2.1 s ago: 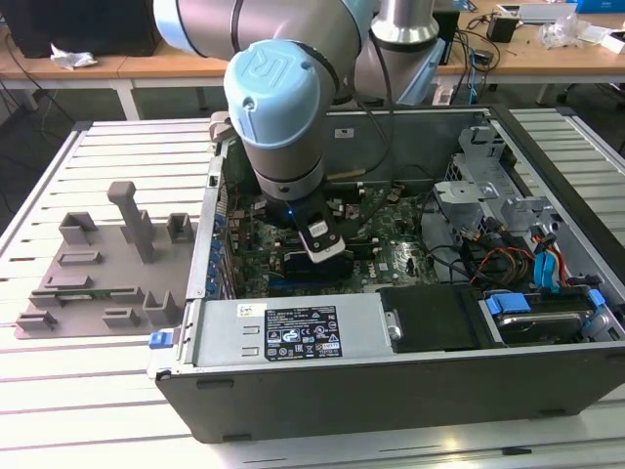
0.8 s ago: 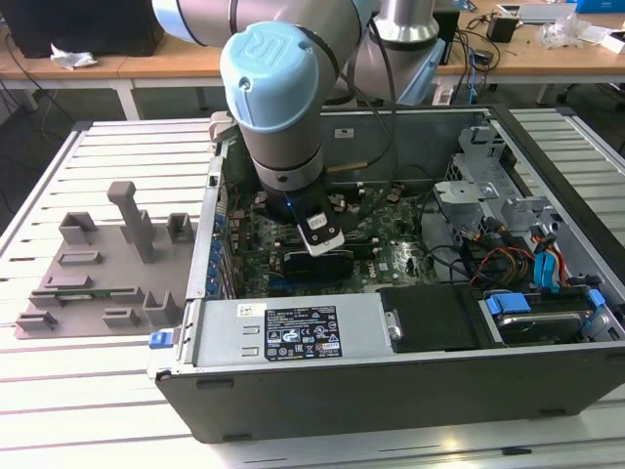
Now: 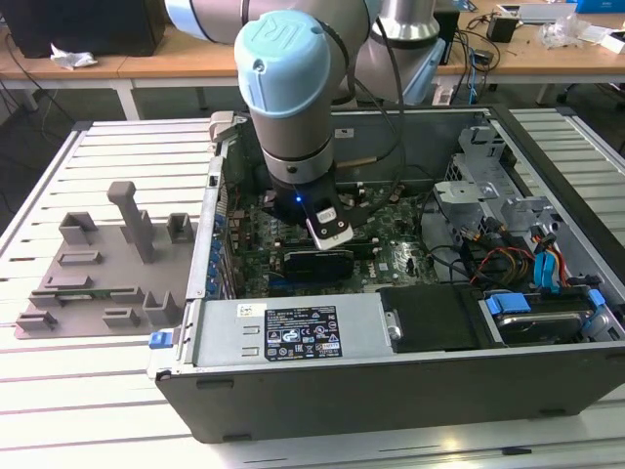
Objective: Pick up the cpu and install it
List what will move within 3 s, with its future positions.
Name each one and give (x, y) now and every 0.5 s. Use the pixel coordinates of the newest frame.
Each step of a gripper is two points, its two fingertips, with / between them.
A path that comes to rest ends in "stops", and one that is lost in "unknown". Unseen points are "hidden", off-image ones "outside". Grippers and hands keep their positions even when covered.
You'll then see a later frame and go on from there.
gripper: (316, 234)/(315, 234) (319, 229)/(319, 229) (323, 225)/(323, 225) (327, 222)/(327, 222) (331, 218)/(331, 218) (332, 214)/(332, 214) (332, 211)/(332, 211)

